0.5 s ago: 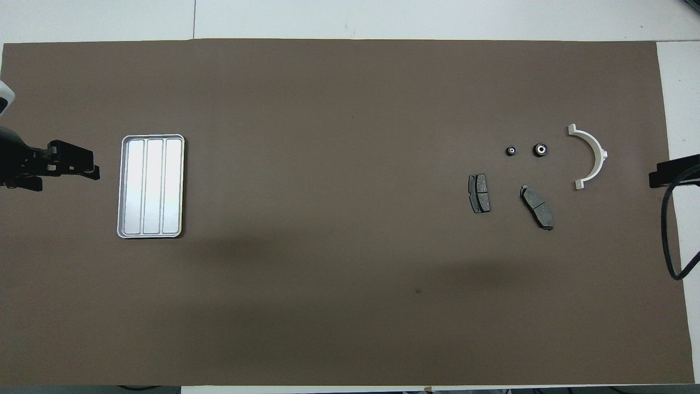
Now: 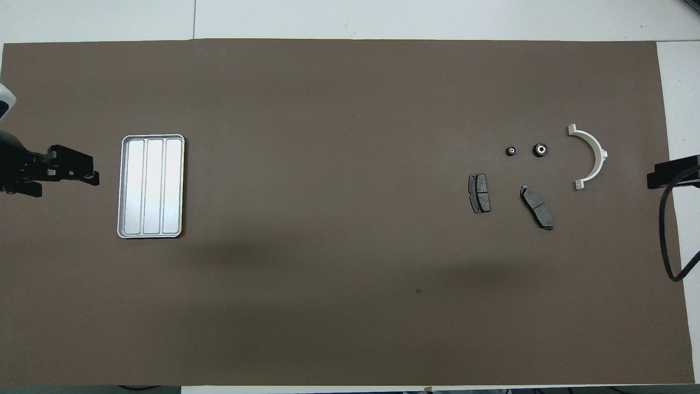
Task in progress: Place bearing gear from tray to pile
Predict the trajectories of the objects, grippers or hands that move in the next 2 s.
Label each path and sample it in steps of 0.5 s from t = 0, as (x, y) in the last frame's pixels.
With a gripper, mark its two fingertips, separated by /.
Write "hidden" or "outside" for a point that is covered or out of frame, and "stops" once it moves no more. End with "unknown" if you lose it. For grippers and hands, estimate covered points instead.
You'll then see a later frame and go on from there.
robot's left gripper: (92, 178)/(37, 189) (90, 183)/(34, 194) (83, 184)/(25, 196) stops

